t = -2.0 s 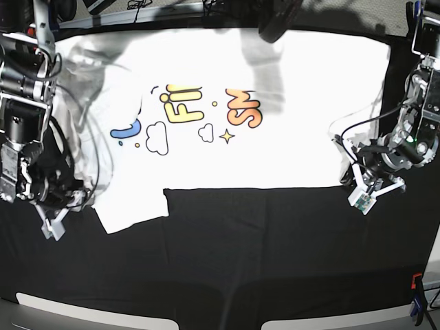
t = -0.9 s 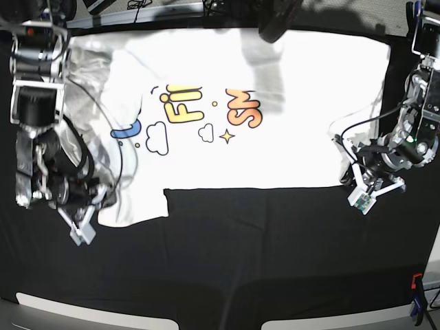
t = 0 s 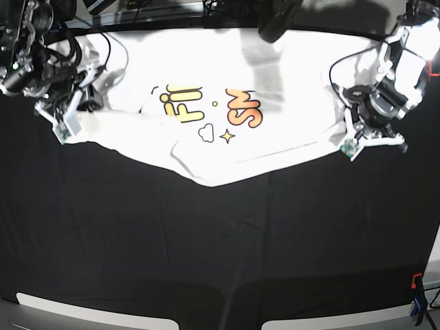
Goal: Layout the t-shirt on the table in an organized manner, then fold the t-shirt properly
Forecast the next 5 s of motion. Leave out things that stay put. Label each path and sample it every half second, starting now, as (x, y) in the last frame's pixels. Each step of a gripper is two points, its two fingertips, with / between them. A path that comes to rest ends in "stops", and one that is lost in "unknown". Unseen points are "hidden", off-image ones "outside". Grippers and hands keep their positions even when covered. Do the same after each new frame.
white t-shirt: (216, 99) (215, 91) (213, 88) (210, 84) stops
robot's left gripper: (353, 142)/(353, 141) (370, 144)/(369, 144) (369, 144)/(368, 144) (367, 119)/(366, 118) (366, 115)/(365, 114) (363, 108)/(358, 104) (375, 92)/(366, 84) (340, 104)/(331, 95) (363, 101)/(353, 95) (354, 97)/(344, 92) (358, 98)/(348, 93)
robot's right gripper: (98, 112)/(97, 112) (87, 95)/(86, 95) (74, 97)/(73, 97) (57, 97)/(57, 97) (56, 89)/(55, 89) (65, 79)/(48, 84) (65, 78)/(48, 83) (65, 78)/(48, 83) (78, 92)/(63, 97) (84, 128)/(72, 133) (92, 102)/(79, 100)

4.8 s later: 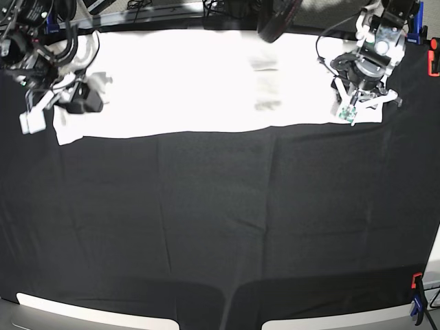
robot's left gripper: (356, 97)/(346, 91) (366, 101)/(356, 96) (363, 146)/(352, 140) (401, 162)/(389, 158) (435, 134)/(426, 133) outside/(434, 127) (425, 115)/(406, 111) (424, 111)/(409, 110) (401, 88)/(386, 86) (380, 78)/(364, 73) (375, 87)/(361, 83)
robot's right gripper: (91, 116)/(76, 118) (75, 110)/(62, 107) (65, 148)/(54, 146) (65, 159)/(52, 161) (65, 160)/(52, 161) (65, 160)/(52, 161) (67, 159)/(53, 161) (136, 90)/(121, 100) (154, 59)/(138, 77) (160, 27)/(144, 46) (160, 27)/(144, 46)

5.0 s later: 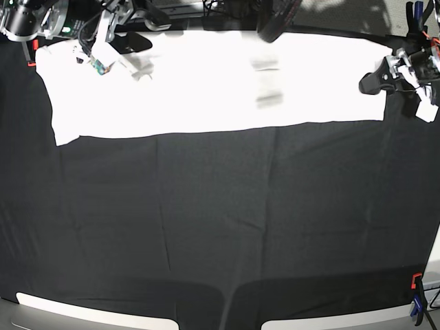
white t-shirt: (208, 82) (209, 82) (209, 82) (220, 90) (238, 103) (223, 102) (207, 98) (202, 98) stops
robot's left gripper: (375, 87)/(361, 83) (370, 81)/(356, 78) (359, 86)/(359, 85) (384, 122)/(383, 121) (402, 153)/(401, 153) (367, 157)/(366, 156) (316, 131)/(315, 131) (270, 118)/(270, 118) (274, 122)/(273, 121) (260, 122)/(252, 118) (242, 115)/(235, 110)
robot's right gripper: (160, 27)/(144, 46) (160, 27)/(144, 46) (160, 27)/(144, 46) (160, 27)/(144, 46) (160, 27)/(144, 46) (140, 75)/(121, 92) (83, 145)/(61, 154) (84, 145)/(62, 155) (84, 143)/(63, 153) (81, 142)/(59, 151) (74, 102)/(58, 101)

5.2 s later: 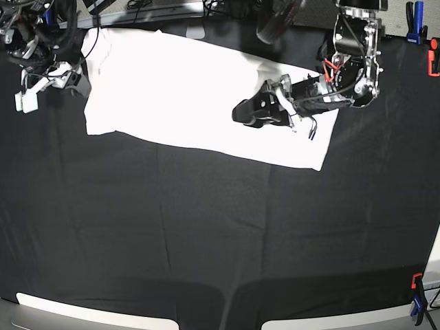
white t-shirt: (202, 98) (202, 98) (203, 98) (206, 99) (203, 111) (195, 128) (187, 143) (190, 145) (200, 145) (204, 146) (206, 147)
robot's left gripper: (243, 115)/(235, 110) (243, 115)/(235, 110) (243, 115)/(235, 110) (243, 115)/(235, 110) (243, 115)/(235, 110) (236, 129)/(229, 124) (236, 129)/(229, 124) (236, 129)/(229, 123) (243, 121)/(235, 115) (246, 119)/(237, 114) (265, 117)/(255, 112)
robot's right gripper: (81, 95)/(67, 93) (94, 84)/(86, 79) (109, 78)/(102, 74) (143, 85)/(137, 84) (131, 113)/(129, 113) (62, 167)/(61, 166) (106, 187)/(105, 187) (163, 181)/(161, 181) (188, 168)/(187, 169) (218, 170)/(216, 170) (229, 176)/(220, 178)

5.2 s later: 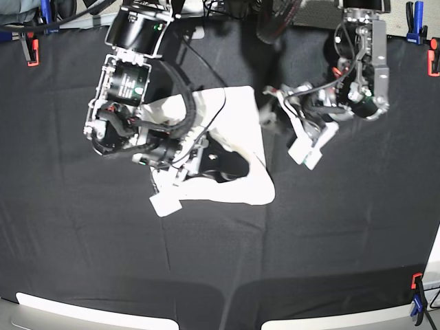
robot's left gripper: (273, 126)/(262, 120) (310, 163)/(296, 157) (308, 158)/(294, 152) (309, 158)/(295, 152) (365, 161)/(351, 157) (343, 163)/(329, 159) (340, 165)/(326, 161) (339, 186)/(324, 181) (274, 183)/(261, 173) (208, 140)/(197, 130) (217, 108)/(208, 99)
robot's right gripper: (240, 177)/(231, 180) (253, 221)/(246, 227) (157, 168)/(144, 174) (192, 141)/(178, 148) (272, 118)/(260, 130) (163, 166)/(148, 172) (184, 113)/(171, 118) (194, 116)/(181, 123) (133, 219)/(115, 224) (157, 240)/(144, 240) (181, 198)/(170, 197)

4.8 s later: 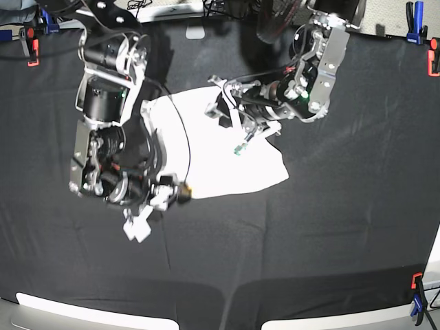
white t-shirt: (212, 143) (212, 143) (215, 149) (216, 152) (216, 152) (216, 150) (218, 149) (220, 149) (217, 136) (219, 117) (219, 118)
robot's left gripper: (218, 111)/(208, 102) (232, 117)/(223, 107) (238, 146)/(228, 137) (215, 113)/(206, 105) (219, 88)/(209, 80) (228, 95)/(218, 88) (255, 121)/(244, 114) (280, 139)/(269, 132) (279, 141)/(268, 134) (277, 141)/(266, 134) (294, 151)/(283, 143)
robot's right gripper: (183, 200)/(172, 199) (147, 194)/(137, 193) (160, 220)/(149, 220) (181, 229)/(168, 231) (176, 223)/(164, 225) (179, 180)/(167, 182) (179, 175)/(168, 177) (178, 152)/(166, 155) (184, 107)/(172, 112) (214, 68)/(203, 76) (177, 84)/(164, 93)

